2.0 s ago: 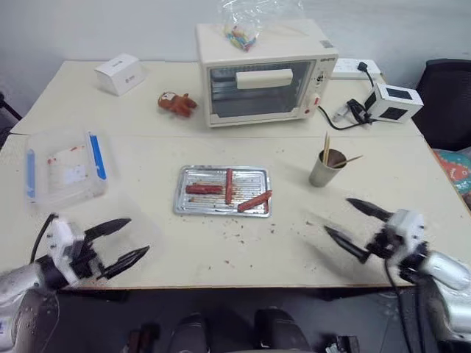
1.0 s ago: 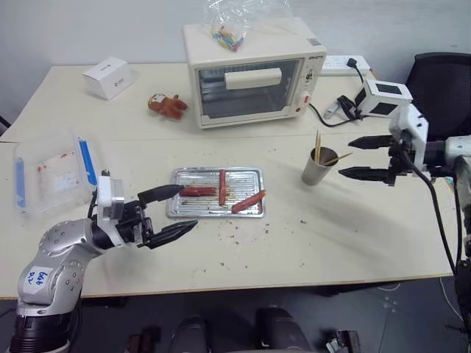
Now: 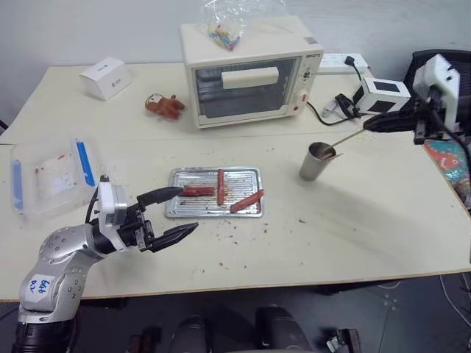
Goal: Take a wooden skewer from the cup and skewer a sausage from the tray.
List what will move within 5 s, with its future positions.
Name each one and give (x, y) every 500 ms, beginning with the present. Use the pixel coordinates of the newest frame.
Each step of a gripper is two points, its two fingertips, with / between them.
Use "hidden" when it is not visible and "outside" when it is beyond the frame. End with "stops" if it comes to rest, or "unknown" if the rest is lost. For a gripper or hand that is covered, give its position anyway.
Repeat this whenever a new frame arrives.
wooden skewer: (344, 140) (315, 141) (268, 159) (230, 173) (191, 182) (151, 192) (133, 196) (135, 195) (137, 195) (146, 192) (146, 192)
red sausage: (247, 201) (247, 201) (249, 200) (251, 200) (250, 200) (249, 200) (248, 200) (244, 202) (241, 204) stops
left gripper: (183, 189)/(199, 224) (200, 181)/(211, 208) (218, 174)/(225, 192) (234, 170)/(235, 176) (192, 181)/(194, 186) (150, 193)/(153, 196) (129, 198)/(132, 200) (132, 197)/(135, 199) (135, 196)/(138, 198) (141, 193)/(144, 196) (141, 194)/(144, 197)
right gripper: (364, 125)/(364, 128) (335, 125)/(335, 128) (293, 140)/(293, 143) (258, 152)/(258, 156) (258, 161)/(258, 177) (257, 171)/(258, 198) (243, 183)/(245, 212) (238, 191)/(240, 211) (233, 200)/(234, 211) stops

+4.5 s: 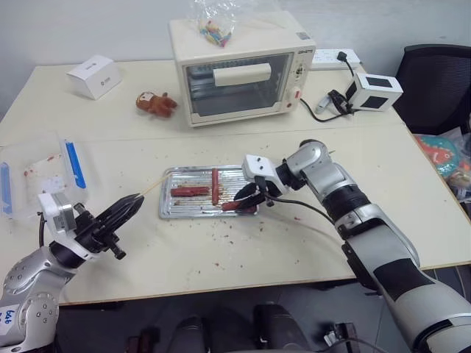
wooden skewer: (146, 192) (146, 192) (163, 219) (174, 216) (176, 214) (182, 210) (186, 208) (188, 208) (187, 209) (192, 207) (195, 206)
red sausage: (239, 206) (238, 206) (240, 189) (236, 190) (235, 193) stops
left gripper: (141, 193)/(144, 196) (141, 194)/(144, 197) (159, 218)/(160, 224) (171, 215)/(173, 220) (172, 212)/(175, 217) (177, 209)/(178, 214) (180, 208)/(181, 213) (181, 207)/(183, 212) (180, 208)/(182, 213) (185, 206)/(186, 212) (188, 206)/(189, 211)
right gripper: (233, 199)/(235, 210) (233, 199)/(235, 209) (235, 186)/(237, 193) (232, 187)/(234, 195) (231, 190)/(234, 198) stops

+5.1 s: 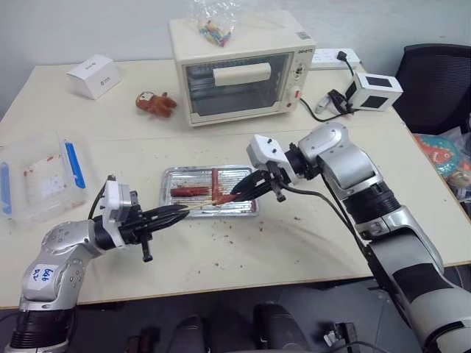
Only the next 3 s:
wooden skewer: (196, 206) (188, 206) (181, 205) (159, 203) (125, 191) (91, 180) (65, 169)
red sausage: (235, 196) (220, 196) (205, 196) (177, 191) (138, 181) (99, 170) (69, 160)
left gripper: (188, 206)/(190, 211) (182, 206)/(183, 211) (175, 206)/(177, 211) (154, 204)/(157, 208) (117, 185)/(129, 188) (79, 166)/(102, 167) (77, 157)/(108, 169)
right gripper: (230, 193)/(233, 201) (229, 182)/(233, 199) (228, 171)/(234, 197) (236, 159)/(244, 201) (258, 154)/(257, 195) (279, 149)/(271, 189) (299, 157)/(287, 196)

